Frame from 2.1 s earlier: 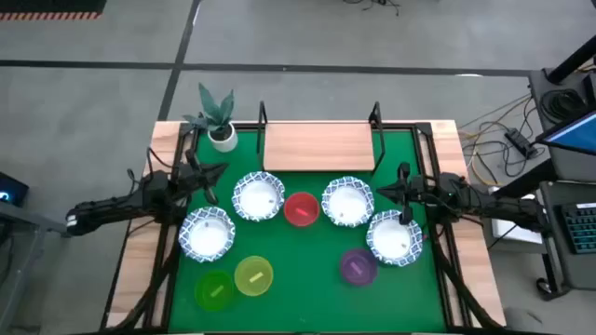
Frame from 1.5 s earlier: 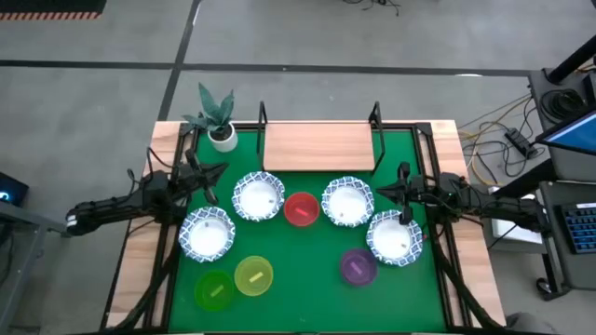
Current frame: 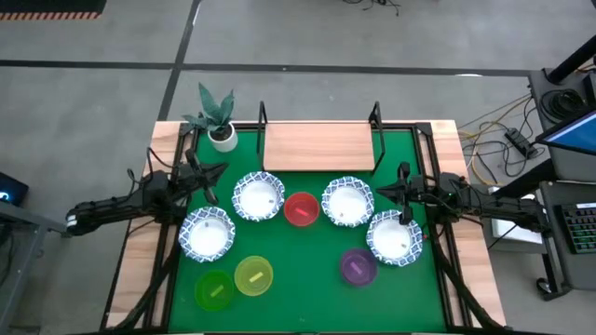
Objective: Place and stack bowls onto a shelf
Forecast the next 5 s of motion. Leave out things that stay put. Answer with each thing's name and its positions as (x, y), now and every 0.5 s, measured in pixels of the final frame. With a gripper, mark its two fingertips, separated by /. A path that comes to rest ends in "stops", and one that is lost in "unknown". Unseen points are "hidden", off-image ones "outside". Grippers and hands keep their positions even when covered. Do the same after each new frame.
robot's right gripper: (373, 193)/(373, 193) (373, 193)/(373, 193) (376, 183)/(376, 183) (357, 174)/(357, 174) (334, 170)/(334, 170) (331, 180)/(331, 180) (336, 212)/(336, 212) (330, 219)/(330, 219) (327, 200)/(327, 200) (331, 230)/(334, 221) (334, 226)/(334, 224)

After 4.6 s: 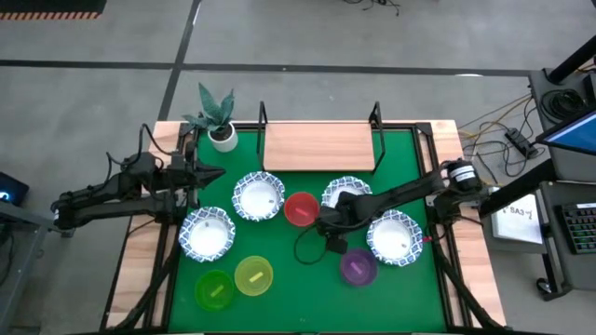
blue patterned white bowl: (346, 200) (340, 203) (329, 177) (332, 145) (338, 138) (341, 140) stops
robot's left gripper: (226, 171)/(226, 171) (226, 171)/(226, 171) (226, 171)/(226, 171) (227, 171)/(227, 171) (227, 171)/(227, 171) (227, 171)/(227, 171) (233, 173)/(233, 173) (259, 192)/(259, 192) (288, 215)/(288, 215) (303, 229)/(303, 229) (302, 228)/(303, 234)
robot's right gripper: (332, 230)/(335, 221) (334, 225)/(334, 224) (321, 203)/(321, 203) (330, 155)/(330, 155) (332, 153)/(333, 152) (336, 160)/(340, 151) (335, 183)/(339, 172) (336, 193)/(337, 180) (349, 208)/(345, 194) (359, 207)/(356, 193) (361, 206)/(358, 192)

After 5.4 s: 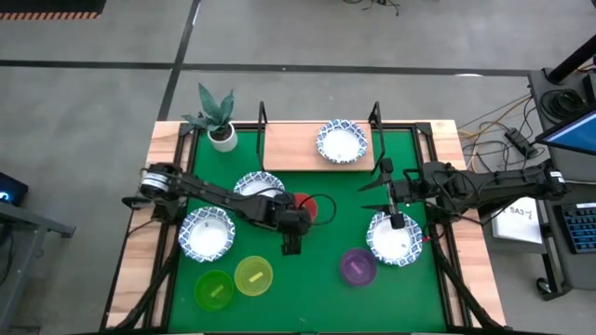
red plastic bowl: (299, 210) (299, 211) (313, 205) (306, 184) (300, 163) (293, 142) stops
robot's left gripper: (300, 222)/(302, 234) (301, 228)/(301, 232) (313, 222)/(313, 222) (305, 176)/(305, 176) (295, 148)/(295, 148) (295, 150)/(295, 150) (296, 153)/(297, 155) (290, 163)/(291, 169) (296, 197)/(296, 204) (278, 205)/(277, 212) (273, 203)/(273, 209)
robot's right gripper: (361, 206)/(358, 191) (361, 206)/(358, 191) (360, 203)/(358, 188) (360, 203)/(358, 188) (360, 203)/(358, 188) (360, 203)/(358, 188) (360, 202)/(358, 188) (360, 202)/(358, 187) (356, 198)/(355, 185) (342, 203)/(343, 192) (368, 218)/(378, 212)

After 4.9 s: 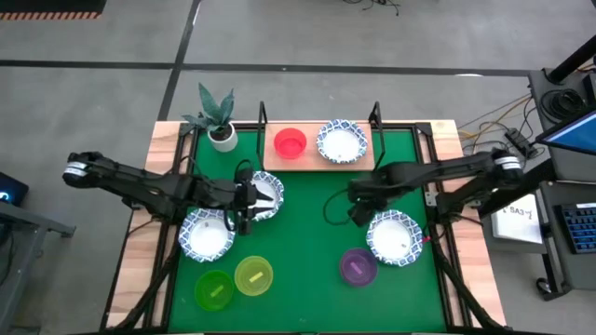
blue patterned white bowl: (394, 237) (394, 237) (396, 238) (391, 231) (363, 218) (335, 162) (333, 136) (338, 136) stops
robot's right gripper: (365, 215)/(374, 208) (365, 230)/(376, 226) (367, 235)/(376, 230) (370, 235)/(371, 235) (353, 229)/(353, 229) (327, 182)/(327, 182) (335, 153)/(335, 153) (337, 155)/(337, 154) (337, 159)/(339, 152) (324, 179)/(325, 172) (335, 214)/(334, 207)

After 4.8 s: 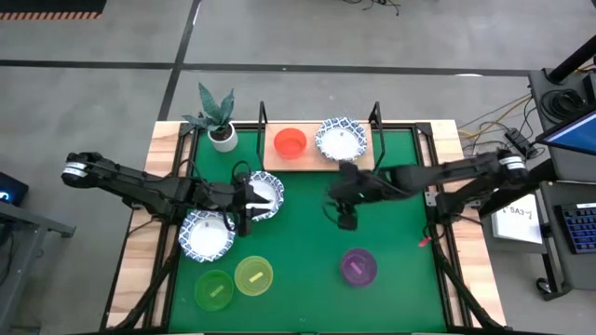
yellow plastic bowl: (253, 275) (253, 275) (253, 275) (253, 275) (254, 276) (256, 277) (278, 247) (292, 149) (292, 139) stops
robot's left gripper: (270, 204)/(271, 210) (272, 233)/(272, 239) (257, 262)/(256, 268) (255, 260)/(255, 266) (256, 257)/(256, 262) (259, 260)/(259, 260) (283, 226)/(283, 226) (288, 131)/(288, 131) (285, 120)/(285, 120) stops
robot's right gripper: (325, 203)/(326, 195) (339, 216)/(338, 209) (345, 211)/(344, 204) stops

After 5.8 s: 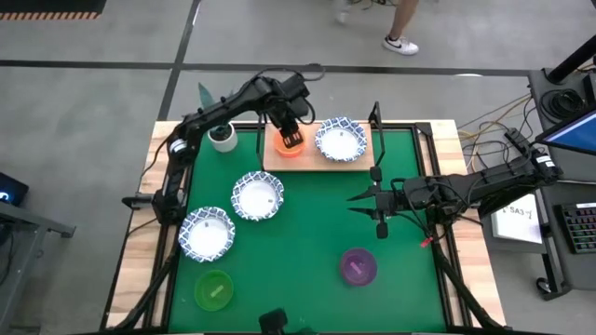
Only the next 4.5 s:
blue patterned white bowl: (258, 195) (258, 195) (258, 195) (258, 195) (258, 195) (258, 195) (258, 195) (268, 203) (298, 166) (332, 138)
robot's left gripper: (293, 129)/(294, 132) (292, 166)/(292, 170) (280, 203)/(280, 207) (253, 177)/(254, 181) (242, 177)/(243, 181) (241, 177)/(242, 181) (241, 177)/(242, 180) (242, 177)/(243, 180) stops
robot's right gripper: (347, 208)/(347, 202) (347, 208)/(347, 202) (339, 195)/(340, 190) (307, 202)/(307, 198) (279, 209)/(278, 205) (270, 217)/(268, 207) (271, 217)/(270, 213) (278, 218)/(278, 218) (307, 190)/(307, 190) (335, 151)/(335, 151)

